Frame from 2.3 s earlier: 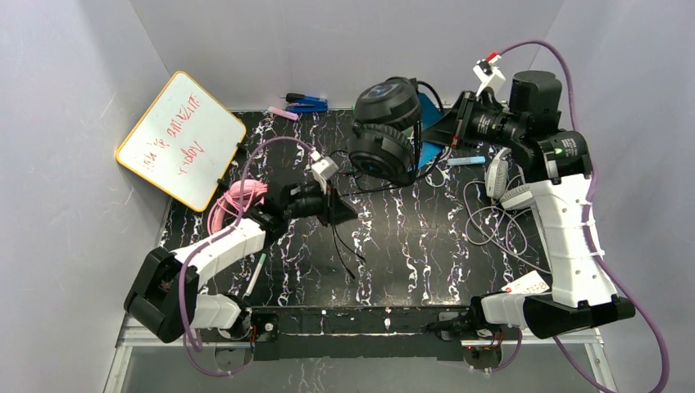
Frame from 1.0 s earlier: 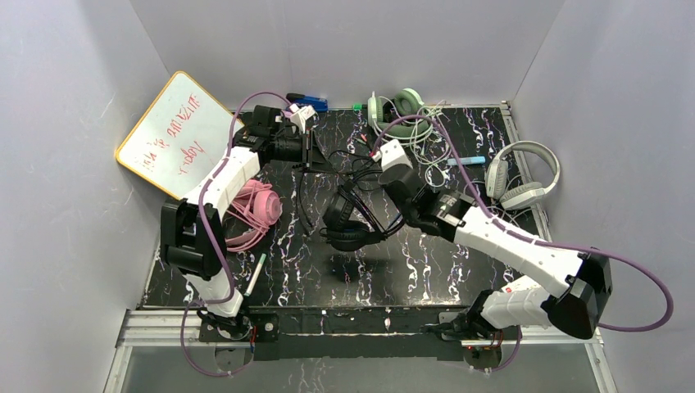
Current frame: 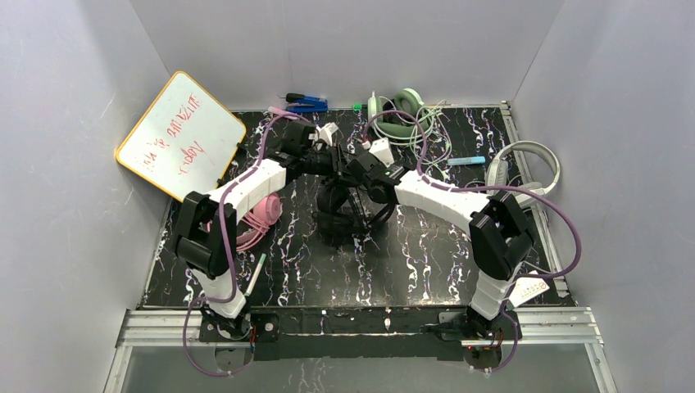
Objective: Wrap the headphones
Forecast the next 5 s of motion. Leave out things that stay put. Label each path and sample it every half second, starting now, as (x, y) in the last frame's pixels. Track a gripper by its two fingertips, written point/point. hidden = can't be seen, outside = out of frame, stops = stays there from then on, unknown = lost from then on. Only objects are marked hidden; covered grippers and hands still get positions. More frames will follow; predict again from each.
black and blue headphones: (350, 210) (355, 192) (357, 181) (356, 170) (358, 162) (368, 159) (368, 170) (363, 164) (353, 172) (340, 192) (324, 209)
robot's left gripper: (359, 185)/(361, 183) (359, 195)/(365, 192) (350, 192)/(358, 191) (326, 220)/(348, 229) (335, 206)/(355, 217) (349, 216)/(350, 217) (348, 226)/(349, 227) (342, 229)/(352, 233) (304, 219)/(332, 222) (262, 211)/(298, 206) (250, 203)/(284, 193)
robot's right gripper: (396, 192)/(396, 192) (403, 190)/(403, 190) (405, 180)/(405, 180) (404, 163)/(404, 163) (404, 166)/(404, 166) (416, 163)/(416, 163) (415, 178)/(415, 178) (403, 169)/(403, 169) (408, 172)/(408, 172) (380, 190)/(380, 190) (362, 211)/(362, 211)

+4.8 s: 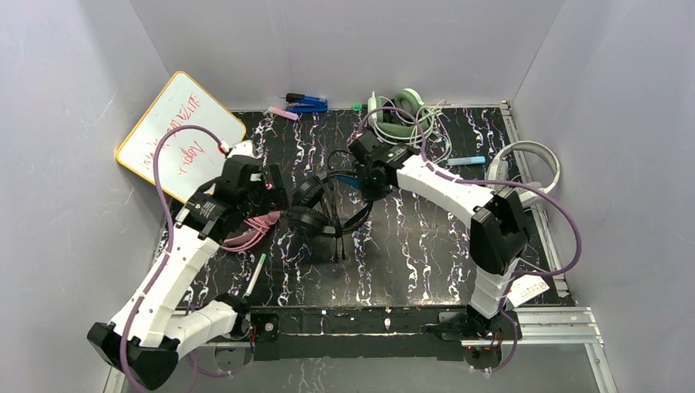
black and blue headphones: (328, 205) (315, 217) (303, 228) (292, 238) (285, 235) (275, 230) (265, 226) (258, 223) stops
white headphones: (522, 176) (522, 176) (522, 176) (522, 176) (522, 176) (522, 176) (522, 176) (522, 176) (522, 176) (520, 176) (510, 182)
pink headphones: (243, 213) (242, 212) (240, 211) (239, 211) (232, 208) (222, 205) (212, 201) (205, 199) stops
robot's left gripper: (250, 205)/(286, 197) (248, 203)/(281, 191) (250, 205)/(281, 192) (263, 212)/(293, 200) (309, 220)/(339, 217) (335, 243)/(367, 247) (315, 237)/(347, 240) (302, 214)/(334, 214) (324, 213)/(355, 211) (323, 205)/(354, 205) (310, 201)/(342, 201)
robot's right gripper: (368, 201)/(368, 201) (351, 227)/(351, 227) (319, 225)/(321, 224) (330, 195)/(359, 188) (391, 173)/(422, 175) (419, 176)/(451, 181) (432, 176)/(464, 182) (440, 158)/(470, 168) (480, 148)/(508, 162) (489, 153)/(513, 167) (485, 165)/(494, 169)

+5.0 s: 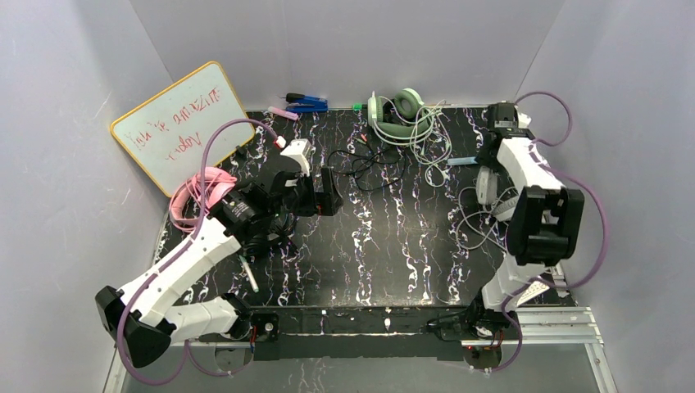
white headphones: (509, 182) (380, 190) (367, 267) (365, 279) (365, 279) (364, 279) (362, 280) (355, 272) (333, 229) (329, 205) (327, 168)
robot's left gripper: (310, 200)/(342, 201) (282, 204)/(315, 195) (277, 219)/(310, 209) (304, 237)/(334, 240) (317, 251)/(346, 263) (322, 256)/(340, 266) (328, 253)/(341, 259) (321, 251)/(324, 252) (288, 211)/(291, 212) (283, 194)/(286, 194) (282, 166)/(285, 166)
robot's right gripper: (484, 164)/(493, 169) (351, 204)/(360, 199) (346, 270)/(364, 249) (367, 265)/(393, 253) (383, 272)/(404, 268) (386, 271)/(400, 267) (385, 271)/(397, 266) (385, 244)/(414, 236) (404, 213)/(437, 212) (383, 232)/(408, 220) (375, 244)/(401, 233)

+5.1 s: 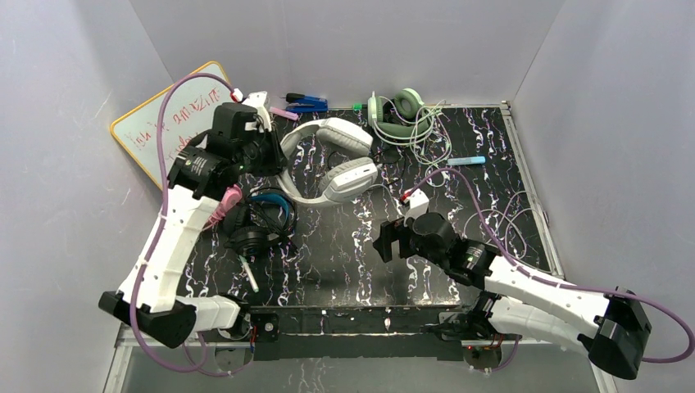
white headphones: (327, 162) (336, 157) (339, 154) (356, 156) (378, 157) (370, 146) (361, 133) (349, 123) (325, 128) (318, 149) (329, 190)
robot's left gripper: (285, 163)/(288, 163) (295, 158)/(298, 157) (299, 158)/(302, 157) (327, 172)/(329, 171) (360, 177)/(361, 176) (330, 156)/(331, 154) (328, 155)/(329, 153) (329, 155)/(330, 153) (287, 149)/(289, 147) (269, 159)/(272, 158) (291, 190)/(294, 190)
robot's right gripper: (374, 242)/(400, 231) (387, 214)/(412, 205) (386, 210)/(390, 209) (378, 213)/(378, 213) (353, 225)/(353, 225) (347, 242)/(347, 242) (342, 243)/(342, 243) (335, 247)/(335, 247) (340, 253)/(340, 253) (350, 230)/(351, 230) (350, 212)/(350, 212)

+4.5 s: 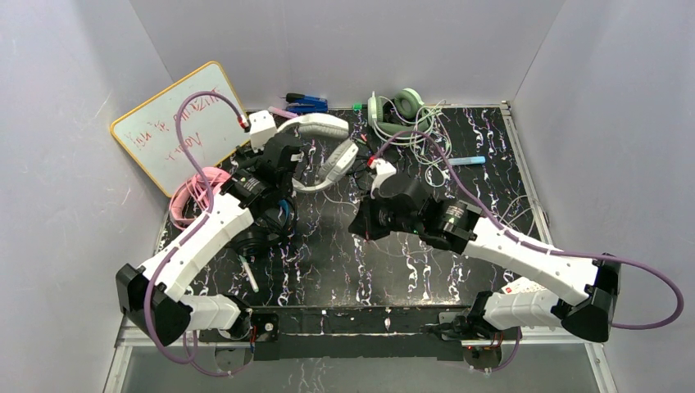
white headphones: (317, 151) (330, 194) (341, 220) (347, 248) (358, 249) (370, 226) (370, 197) (369, 168) (348, 156) (327, 150) (317, 178)
robot's left gripper: (270, 160)/(273, 160) (292, 192)/(294, 192) (304, 209)/(307, 210) (310, 230)/(312, 231) (321, 232)/(324, 234) (337, 209)/(340, 210) (329, 185)/(332, 185) (329, 162)/(331, 162) (318, 136)/(321, 135) (283, 158)/(285, 157) (274, 174)/(277, 174)
robot's right gripper: (350, 228)/(350, 228) (351, 212)/(351, 212) (368, 194)/(369, 193) (372, 184)/(373, 183) (379, 194)/(381, 193) (369, 203)/(369, 203) (369, 216)/(370, 216) (374, 250)/(374, 250) (360, 275)/(360, 274) (343, 264)/(343, 264) (348, 235)/(348, 235)

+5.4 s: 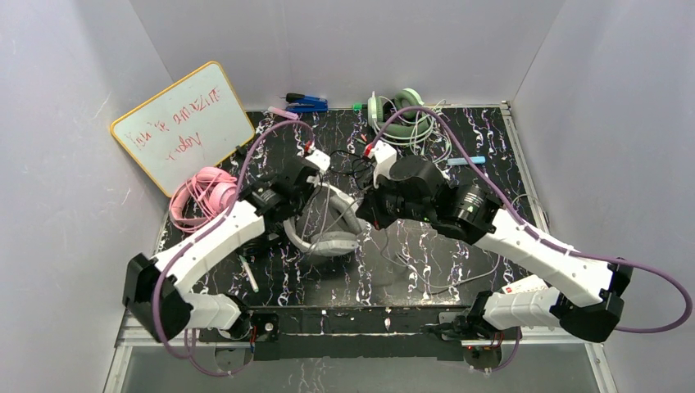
white headphones: (324, 220) (336, 249) (351, 234) (371, 196) (384, 168) (365, 139) (347, 162) (345, 194) (344, 215) (346, 232) (352, 237)
robot's left gripper: (290, 196)/(293, 197) (312, 213)/(314, 215) (324, 205)/(326, 207) (337, 184)/(339, 185) (343, 171)/(346, 170) (318, 146)/(321, 145) (294, 155)/(296, 154) (304, 187)/(306, 188) (305, 200)/(307, 202) (317, 207)/(319, 209) (326, 218)/(328, 219)
robot's right gripper: (357, 211)/(357, 211) (378, 194)/(378, 194) (377, 200)/(377, 200) (370, 212)/(370, 212) (363, 239)/(363, 238) (351, 259)/(351, 259) (354, 248)/(354, 248) (344, 236)/(345, 235) (347, 219)/(347, 219) (356, 217)/(356, 217) (358, 213)/(358, 213)

